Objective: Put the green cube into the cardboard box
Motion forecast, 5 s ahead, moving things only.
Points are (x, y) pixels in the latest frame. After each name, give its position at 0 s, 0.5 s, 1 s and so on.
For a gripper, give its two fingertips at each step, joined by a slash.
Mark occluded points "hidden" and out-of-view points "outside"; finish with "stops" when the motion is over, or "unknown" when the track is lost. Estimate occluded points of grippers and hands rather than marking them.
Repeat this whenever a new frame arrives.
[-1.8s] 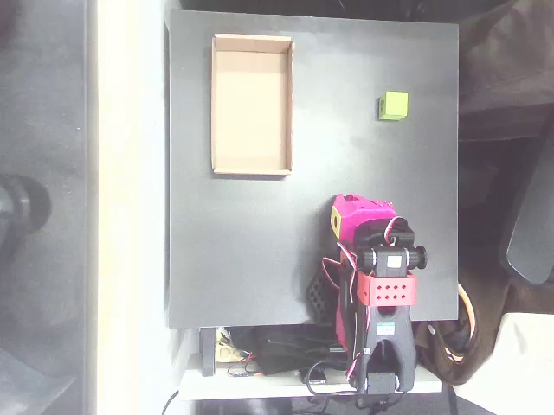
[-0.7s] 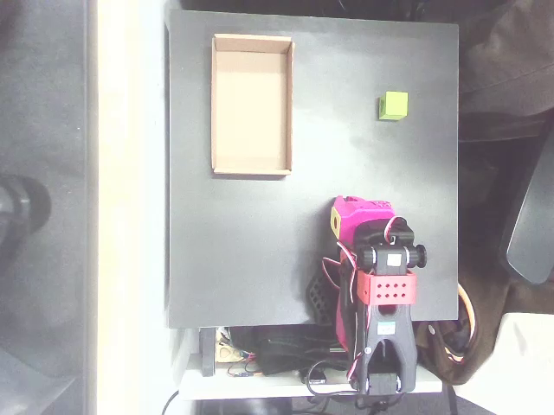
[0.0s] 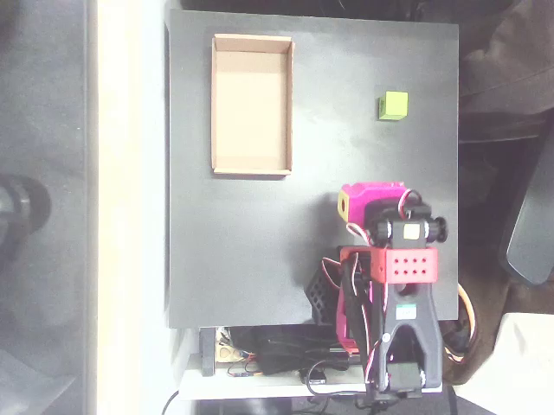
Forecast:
green cube: (393, 105) (393, 105) (393, 105) (393, 105) (393, 105) (393, 105) (393, 105) (393, 105) (390, 105) (402, 80) (400, 50)
gripper: (349, 188)/(349, 188) (363, 123)/(363, 123) (371, 93)/(372, 93) (399, 76)/(401, 76) (389, 89)/(424, 100) (379, 105)/(414, 115) (376, 107)/(411, 118) (376, 107)/(405, 116) (377, 106)/(391, 111) (394, 75)/(410, 80) (420, 34)/(441, 39)

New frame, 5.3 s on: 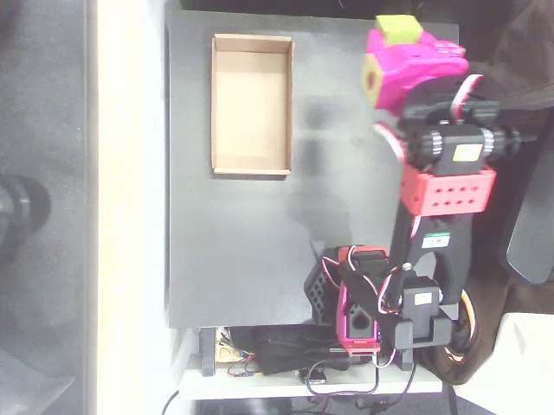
green cube: (398, 32) (292, 53) hidden hidden hidden hidden hidden (258, 116) stops
gripper: (369, 30)/(392, 31) (259, 63)/(280, 54) (248, 96)/(265, 89) (251, 122)/(266, 115) (249, 125)/(264, 118) (246, 127)/(269, 115) (235, 102)/(260, 90) (273, 39)/(302, 33) outside outside (415, 86)/(430, 88)

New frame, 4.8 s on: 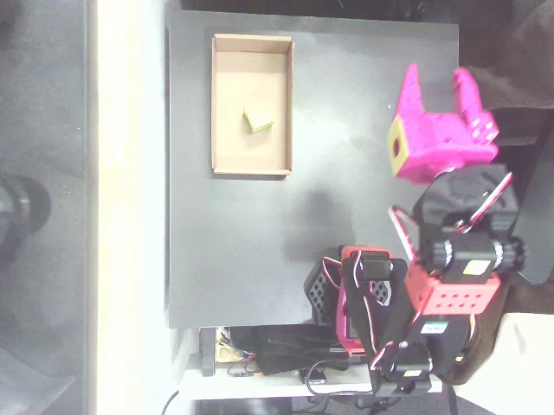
gripper: (414, 66)/(446, 70) (401, 111)/(401, 111) (371, 150)/(371, 150) (352, 173)/(352, 173) (347, 190)/(347, 190) (346, 200)/(346, 200) stops

